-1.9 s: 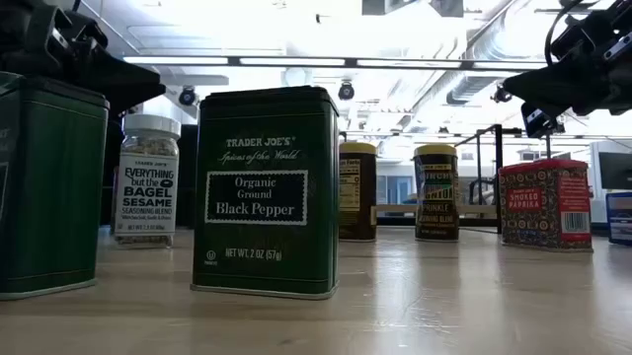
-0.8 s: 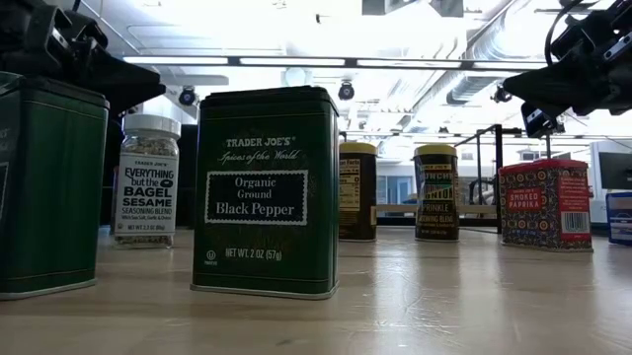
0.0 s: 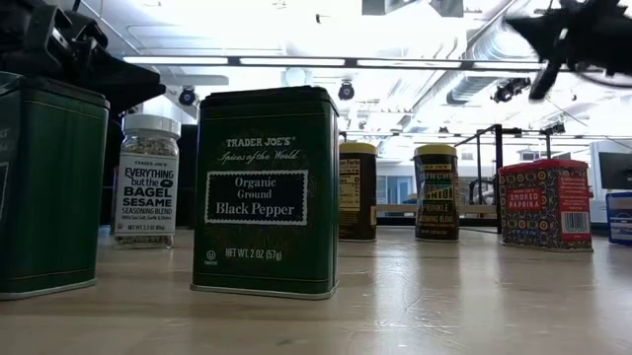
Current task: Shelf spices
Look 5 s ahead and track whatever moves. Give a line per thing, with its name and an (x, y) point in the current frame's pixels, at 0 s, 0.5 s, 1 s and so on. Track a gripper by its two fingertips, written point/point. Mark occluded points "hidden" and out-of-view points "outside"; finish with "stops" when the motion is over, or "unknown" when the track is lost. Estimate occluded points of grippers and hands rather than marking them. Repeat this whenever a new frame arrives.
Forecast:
yellow-lidded onion sprinkle jar: (436, 192) (436, 192) (436, 192) (436, 192) (436, 192) (436, 192) (436, 192) (439, 188) (392, 158) (396, 153) (425, 170)
robot's right gripper: (502, 17)/(502, 17) (440, 13)/(440, 13) (418, 25)/(415, 36) (432, 132)/(422, 141) (430, 146)/(419, 157) (426, 126)/(414, 141) (437, 158)/(425, 167) (437, 169)/(429, 174) (373, 123)/(376, 125) (397, 147)/(400, 149) (419, 154)/(419, 155)

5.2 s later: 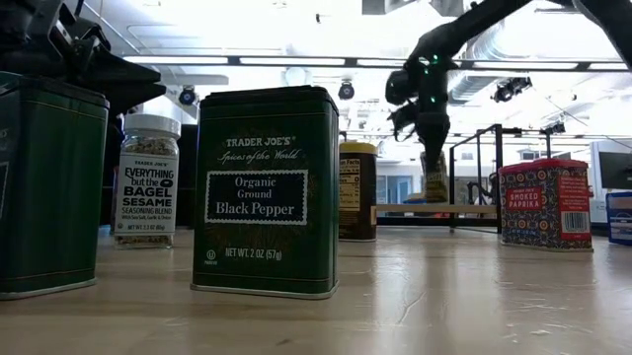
wood and black metal shelf: (380, 183) (380, 183) (380, 183) (380, 183) (382, 183) (390, 183) stops
robot's right gripper: (430, 168)/(430, 170) (424, 171)/(425, 172) (430, 132)/(433, 130) (447, 83)/(445, 92) (526, 142)/(518, 149) (506, 174)/(507, 171) (495, 166)/(498, 164) (413, 148)/(409, 157) (381, 212)/(381, 212) (357, 209)/(357, 209) (346, 209)/(346, 209)

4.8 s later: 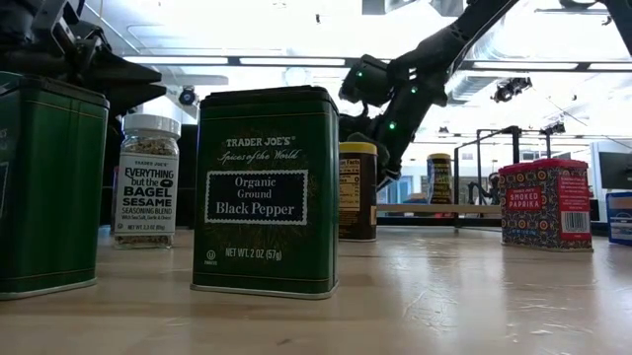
yellow-lidded brown spice jar: (355, 191) (355, 191) (355, 191) (355, 191) (355, 191) (355, 191) (373, 161) (413, 152) (450, 168) (454, 176) (453, 176)
robot's right gripper: (348, 209)/(348, 209) (342, 205)/(342, 205) (335, 179)/(335, 179) (354, 79)/(353, 81) (362, 105)/(337, 117) (368, 158)/(340, 164) (365, 145)/(355, 152) (420, 121)/(430, 126) (437, 155)/(453, 154) (437, 156)/(456, 154) (430, 133)/(444, 132)

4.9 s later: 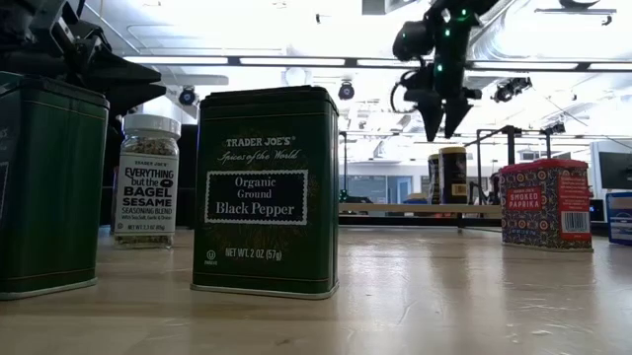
yellow-lidded brown spice jar: hidden hidden hidden hidden hidden hidden hidden hidden (125, 184) (190, 186) (190, 186)
robot's left gripper: (162, 78)/(158, 67) (162, 78)/(159, 67) (162, 78)/(158, 66) (162, 78)/(158, 66) (162, 78)/(159, 67) (148, 54)/(143, 42) (33, 98)/(23, 84) (23, 152)/(11, 145) (109, 172)/(101, 173) (168, 143)/(163, 141) (138, 110)/(136, 105)
robot's right gripper: (430, 141)/(446, 138) (449, 145)/(453, 145) (447, 149)/(448, 149) (439, 133)/(440, 133) (360, 71)/(360, 72) (317, 80)/(314, 90) (333, 101)/(328, 109) (353, 114)/(345, 121) (340, 104)/(334, 112) (273, 77)/(271, 86) (210, 72)/(211, 88)

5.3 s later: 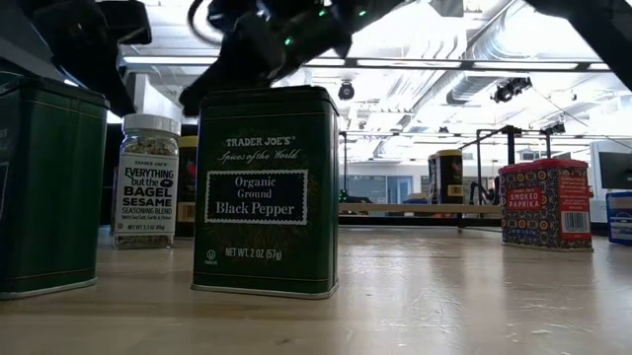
yellow-lidded brown spice jar: (190, 186) (190, 186) (215, 144) (351, 118) (441, 166) (457, 171) (458, 172) stops
robot's left gripper: (134, 108)/(132, 103) (130, 106)/(127, 101) (128, 103)/(125, 98) (132, 99)/(130, 93) (144, 92)/(145, 89) (149, 89)/(150, 84) (149, 88)/(150, 84) (149, 89)/(150, 84) (150, 88)/(151, 84) (150, 88)/(151, 84) (53, 97)/(39, 81)
robot's right gripper: (183, 100)/(185, 114) (182, 154)/(184, 161) (201, 107)/(205, 117) (338, 99)/(343, 105) (426, 157)/(441, 155) (436, 163)/(454, 157) (439, 161)/(456, 154) (435, 126)/(453, 122) (441, 140)/(448, 141) (443, 147)/(449, 146) (386, 101)/(392, 103)

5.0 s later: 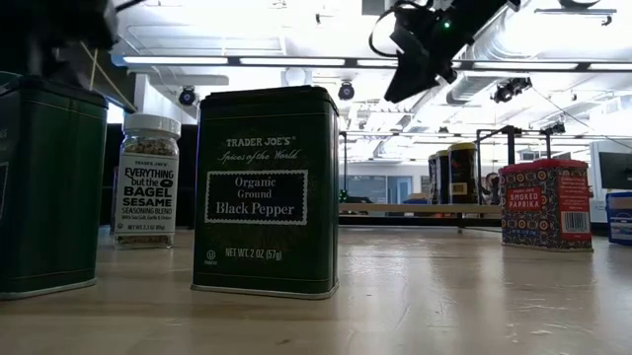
red smoked paprika tin: (545, 205) (545, 205) (545, 205) (545, 205) (545, 205) (499, 185) (441, 161) (395, 137) (402, 164) (407, 176) (407, 180)
robot's left gripper: (37, 97)/(21, 79) (95, 114)/(93, 110) (141, 94)/(145, 93) (145, 88)/(149, 89) stops
robot's right gripper: (386, 100)/(391, 102) (361, 113)/(362, 118) (494, 92)/(489, 120) (510, 105)/(546, 118) (506, 163)/(541, 166) (521, 186)/(545, 185) (432, 142)/(444, 149) (388, 116)/(389, 117) (403, 164)/(399, 164) (405, 166)/(401, 165) (407, 169)/(402, 168)

